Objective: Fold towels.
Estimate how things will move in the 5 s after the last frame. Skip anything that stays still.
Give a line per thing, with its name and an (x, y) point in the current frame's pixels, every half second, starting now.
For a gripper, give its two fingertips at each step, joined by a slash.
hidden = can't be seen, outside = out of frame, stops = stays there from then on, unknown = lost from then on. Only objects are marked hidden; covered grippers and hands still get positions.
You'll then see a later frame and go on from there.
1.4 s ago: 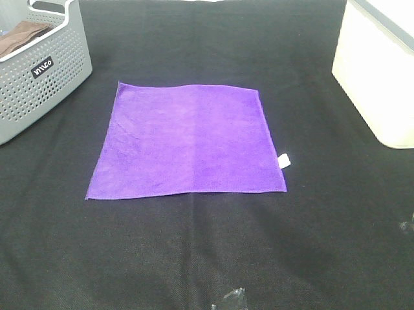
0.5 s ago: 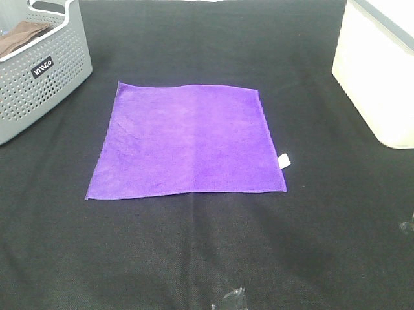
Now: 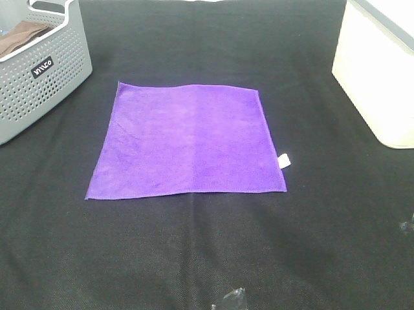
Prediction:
left gripper: outside outside outside outside outside outside outside (37, 135)/(2, 150) (60, 145)/(13, 160) (75, 157)/(33, 175) (84, 164)/(47, 184)
right gripper: outside outside outside outside outside outside (357, 129)/(398, 143) (302, 116)/(351, 135) (296, 120)/(336, 149) (290, 139)/(328, 167) (276, 152)/(313, 177)

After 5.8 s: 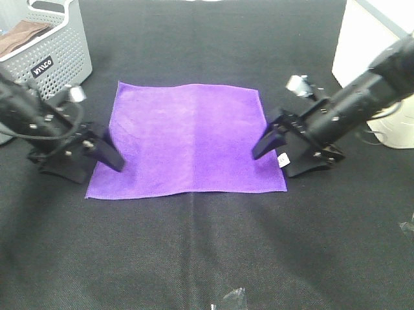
purple towel: (188, 141) (189, 141) (190, 141) (188, 144) (185, 153) (182, 159) (182, 146) (185, 139) stops
left gripper: (121, 170)/(83, 181) (148, 177)/(109, 184) (134, 193)/(123, 196) (118, 201)/(115, 202) (100, 204)/(97, 206) (95, 193)/(92, 194) (116, 139)/(113, 140) (136, 121)/(133, 123) (141, 122)/(137, 123) (144, 122)/(126, 122) (129, 117)/(95, 114)
right gripper: (254, 157)/(289, 176) (237, 169)/(269, 174) (252, 181)/(261, 180) (256, 182)/(260, 181) (258, 188)/(262, 187) (259, 178)/(263, 177) (253, 133)/(257, 133) (255, 123)/(258, 122) (255, 123)/(259, 122) (252, 123)/(268, 123) (253, 105)/(280, 107)

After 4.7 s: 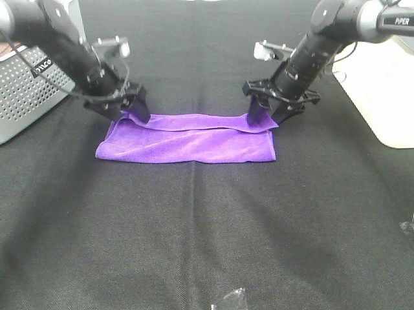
purple towel: (187, 138) (187, 138) (187, 138) (187, 138) (186, 138) (185, 138) (184, 138) (158, 133) (168, 132) (187, 133) (192, 134)
left gripper: (146, 121)/(117, 120) (120, 115)/(85, 111) (110, 118)/(79, 122) (113, 125)/(83, 134) (118, 130)/(94, 137) (123, 135)/(109, 139) (128, 140)/(123, 141) (107, 121)/(103, 121) (146, 120)/(143, 120) (194, 122)/(189, 123) (233, 112)/(208, 115)
right gripper: (250, 123)/(274, 123) (254, 97)/(284, 98) (260, 79)/(294, 82) (261, 70)/(296, 74) (261, 69)/(296, 74) (261, 69)/(296, 74) (261, 69)/(296, 74) (261, 69)/(296, 74) (265, 54)/(300, 60) (270, 26)/(307, 32) (270, 5)/(309, 15)

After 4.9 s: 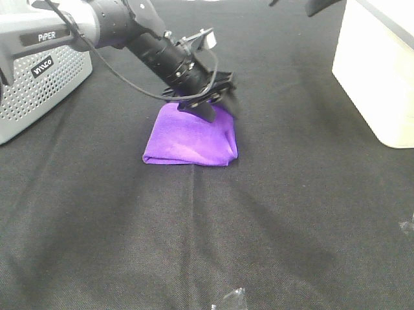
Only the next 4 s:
left gripper: (236, 116)/(212, 121) (215, 85)/(183, 81) outside outside outside outside outside outside outside
right gripper: (270, 6)/(309, 15) (273, 0)/(311, 10) (315, 4)/(362, 9) (345, 7)/(398, 9) outside outside outside outside outside

